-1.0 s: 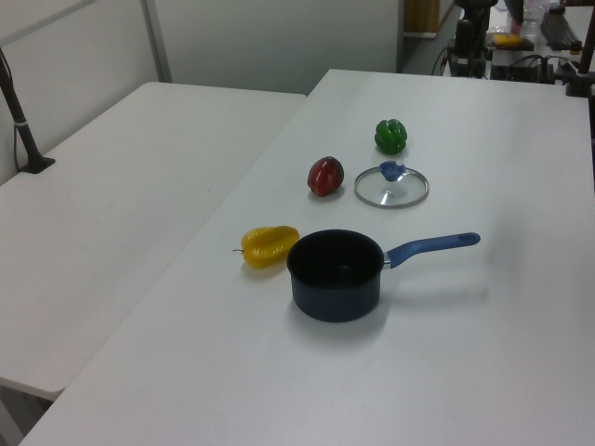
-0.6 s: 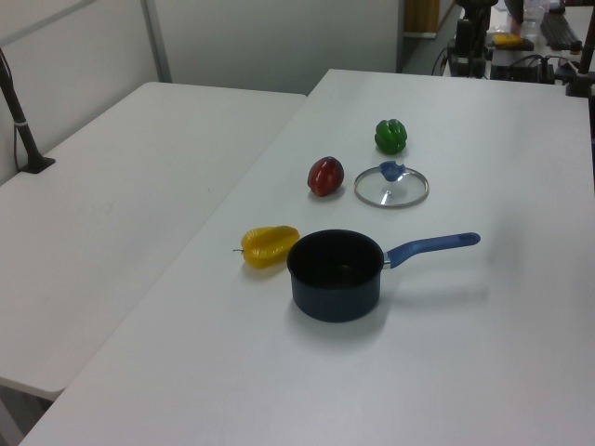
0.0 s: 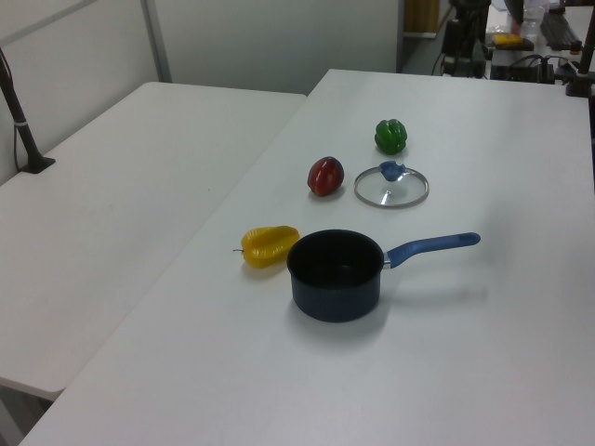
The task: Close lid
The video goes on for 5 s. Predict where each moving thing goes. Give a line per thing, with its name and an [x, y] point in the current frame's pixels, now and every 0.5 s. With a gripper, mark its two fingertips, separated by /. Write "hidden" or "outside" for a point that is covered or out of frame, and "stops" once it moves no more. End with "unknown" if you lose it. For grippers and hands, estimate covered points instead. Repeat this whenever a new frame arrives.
glass lid with blue knob: [391, 185] [391, 185] [391, 185] [391, 185] [391, 184] [388, 178] [381, 162] [362, 184] [352, 222] [340, 246] [337, 251]
gripper: [464, 60]/[448, 76] [436, 111]/[412, 124] [412, 154]/[388, 168] [403, 166]/[381, 179] [398, 170]/[383, 179] [395, 165]/[381, 174] [388, 145]/[372, 154] [367, 164]/[352, 175] [356, 201]/[344, 216] [343, 225]/[332, 242] [339, 230]/[328, 247]

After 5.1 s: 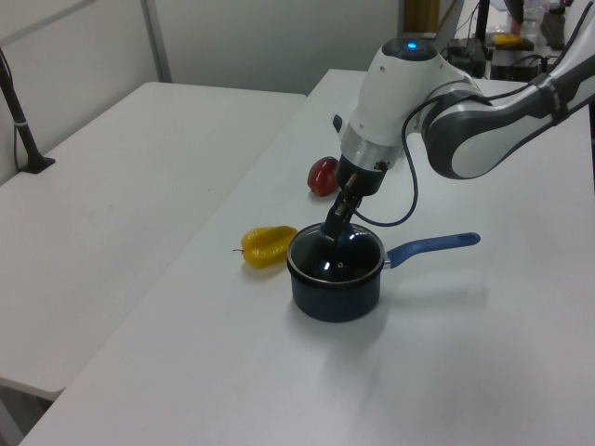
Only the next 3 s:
gripper: [339, 230]/[328, 247] [339, 230]/[327, 247] [339, 235]/[327, 252] [341, 232]/[326, 253] [338, 198]/[317, 222] [380, 105]/[363, 126] [452, 63]/[442, 81]

